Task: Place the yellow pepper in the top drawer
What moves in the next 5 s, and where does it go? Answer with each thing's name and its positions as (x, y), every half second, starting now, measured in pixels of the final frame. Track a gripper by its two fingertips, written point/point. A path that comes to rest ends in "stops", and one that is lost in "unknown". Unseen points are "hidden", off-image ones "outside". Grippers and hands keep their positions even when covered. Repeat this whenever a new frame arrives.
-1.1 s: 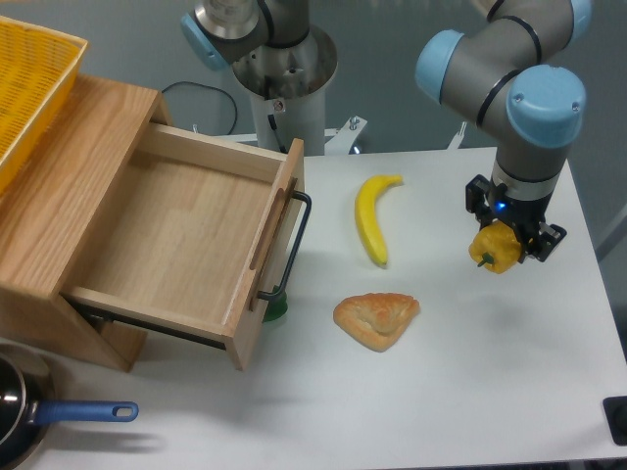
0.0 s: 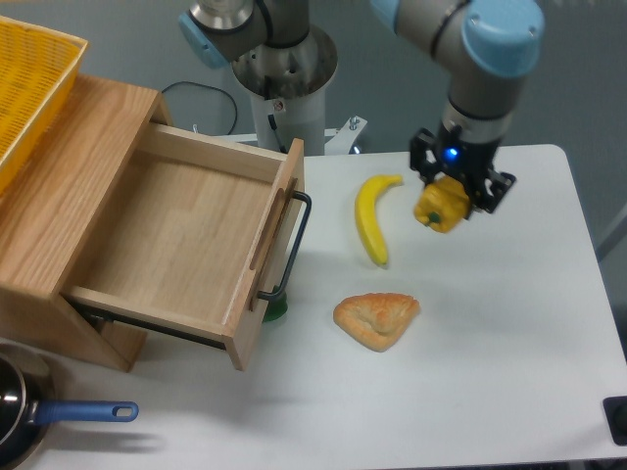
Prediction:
yellow bell pepper: (444, 204) (390, 182) (339, 171) (295, 164) (241, 172) (203, 192) (187, 211) (188, 213) (188, 217) (188, 222) (188, 228)
gripper: (453, 209)/(440, 202) (397, 186)/(383, 180) (346, 179)/(331, 173) (303, 171)/(288, 165) (251, 179)/(235, 173) (207, 203)/(192, 196) (198, 219)/(185, 212) (200, 218)/(186, 212) (201, 222)/(188, 215) (201, 226)/(187, 219) (204, 232)/(179, 220)

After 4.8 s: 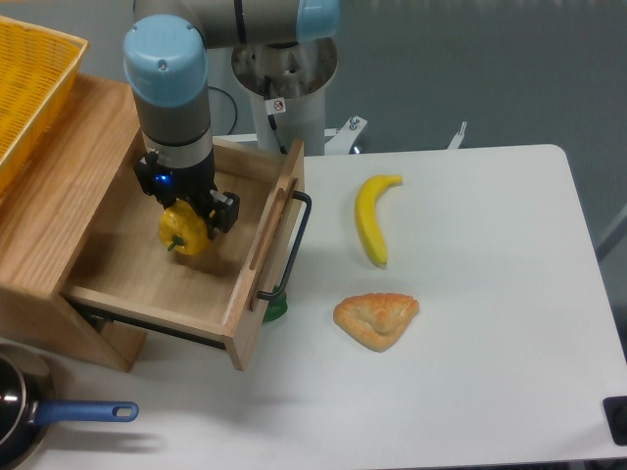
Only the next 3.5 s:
gripper: (203, 230)/(184, 220) (211, 235)/(172, 216) (217, 235)/(168, 211) (218, 231)/(167, 205) (247, 214)/(188, 192) (275, 206)/(212, 186) (341, 209)/(281, 187) (407, 215)/(348, 199)

